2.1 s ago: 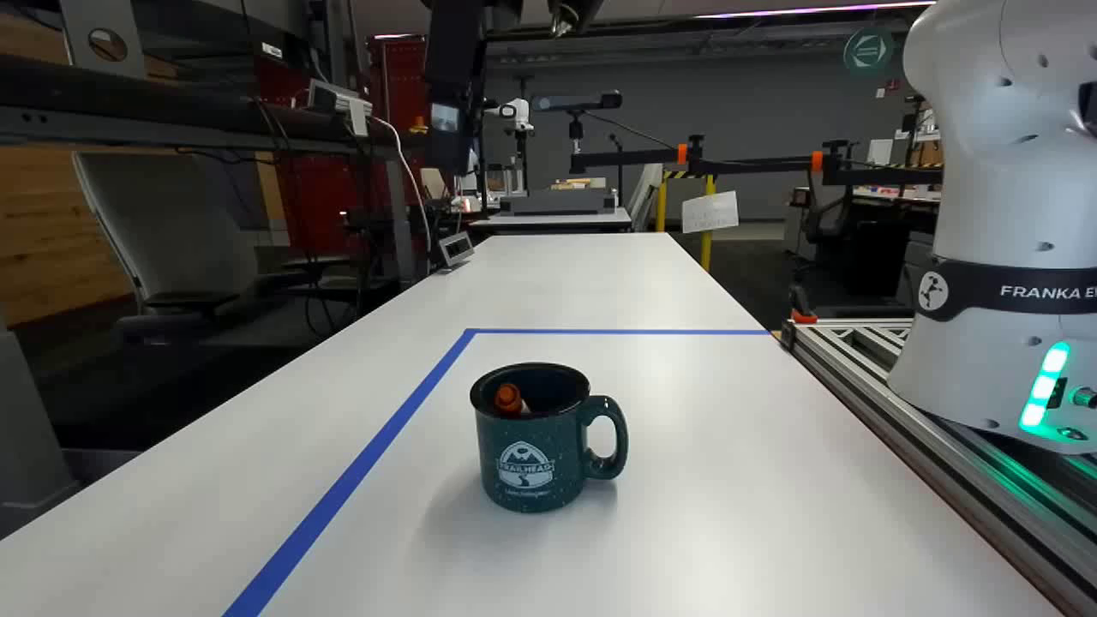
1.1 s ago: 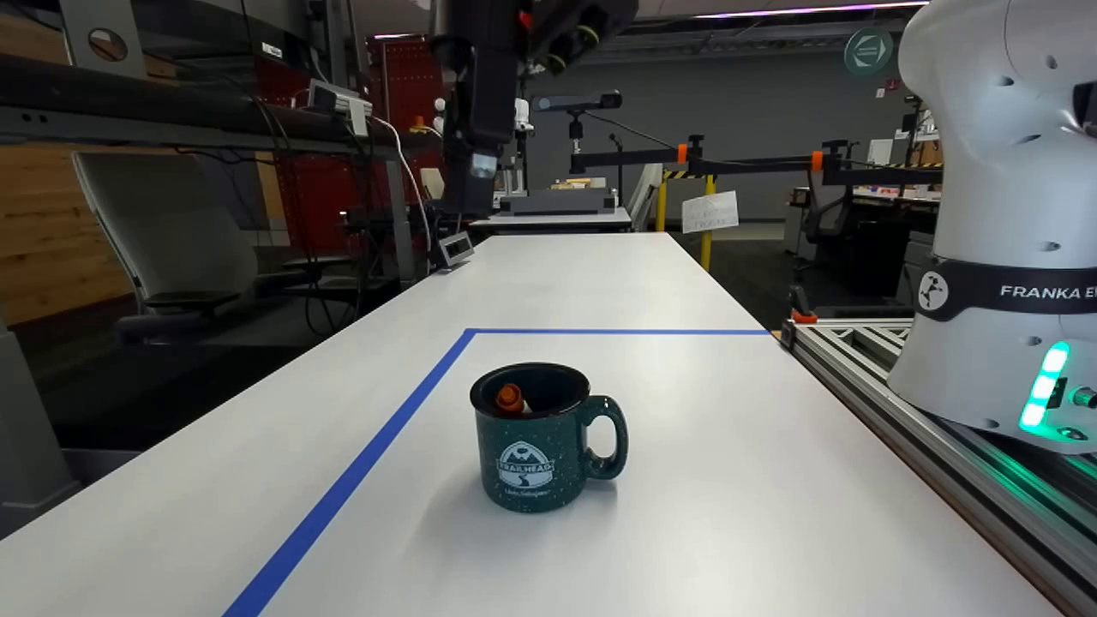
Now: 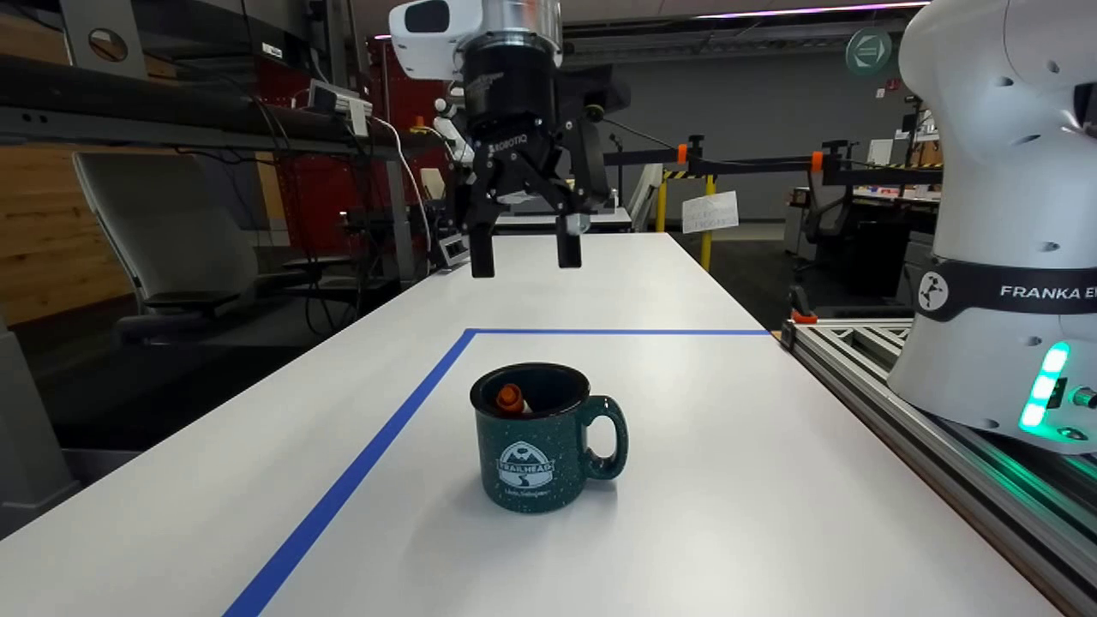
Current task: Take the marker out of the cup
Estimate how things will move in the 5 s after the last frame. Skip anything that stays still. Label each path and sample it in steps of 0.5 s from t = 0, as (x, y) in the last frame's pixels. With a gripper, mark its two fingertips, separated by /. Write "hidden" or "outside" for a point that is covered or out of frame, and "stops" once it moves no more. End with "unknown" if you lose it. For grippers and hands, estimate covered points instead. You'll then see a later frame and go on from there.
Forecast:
gripper: (487, 277)/(568, 269) (496, 295)/(598, 283) (515, 320)/(614, 305) (516, 344)/(606, 333) (511, 346)/(576, 342) (515, 359)/(566, 356) (515, 378)/(560, 378) (514, 392)/(553, 392) (513, 399)/(549, 400) (520, 406)/(554, 407) (527, 411)/(547, 411)

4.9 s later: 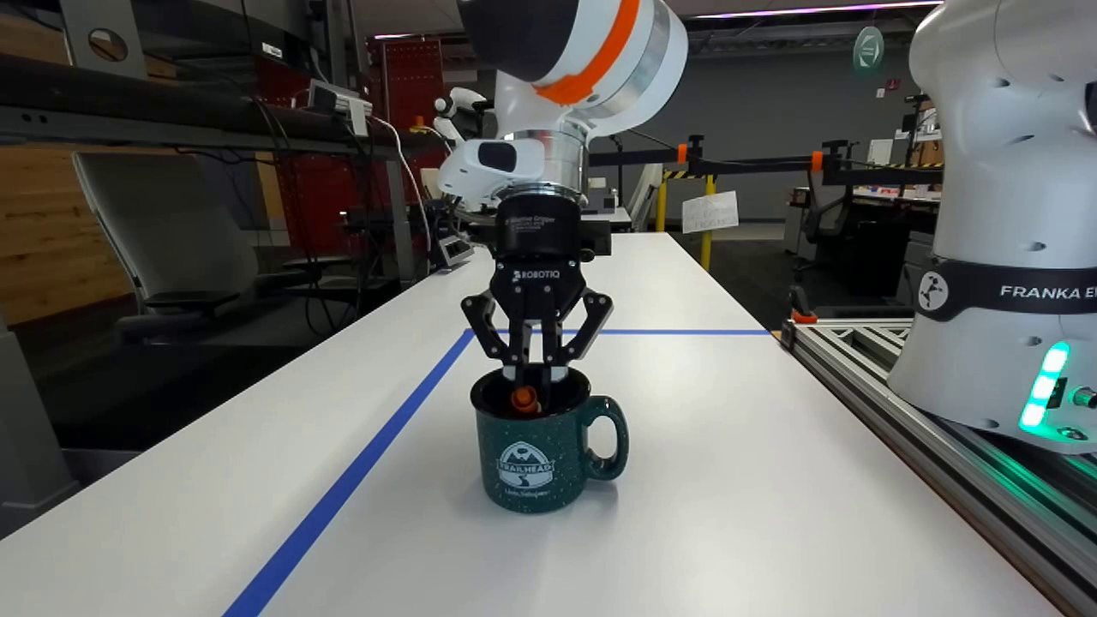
orange-capped marker: (535, 428) (508, 375) (482, 321) (466, 281) (490, 298) (502, 333) (507, 372) (507, 420) (500, 418) (491, 413) (480, 407)
gripper: (527, 411)/(547, 411) (533, 399)/(554, 398) (502, 331)/(524, 331) (450, 263)/(468, 266) (482, 288)/(495, 290) (493, 326)/(504, 328) (496, 364)/(507, 367) (494, 394)/(506, 397) (492, 408)/(519, 414) (457, 380)/(522, 392) (454, 329)/(524, 335)

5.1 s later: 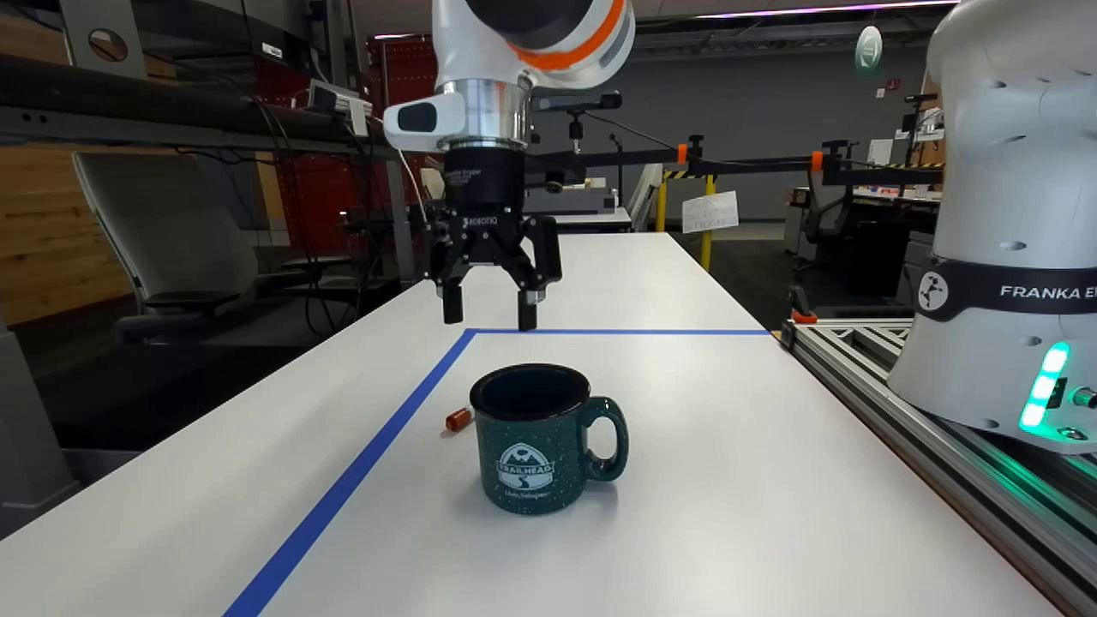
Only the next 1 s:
gripper: (456, 324)/(525, 330) (474, 293)/(528, 307) (512, 272)/(552, 281)

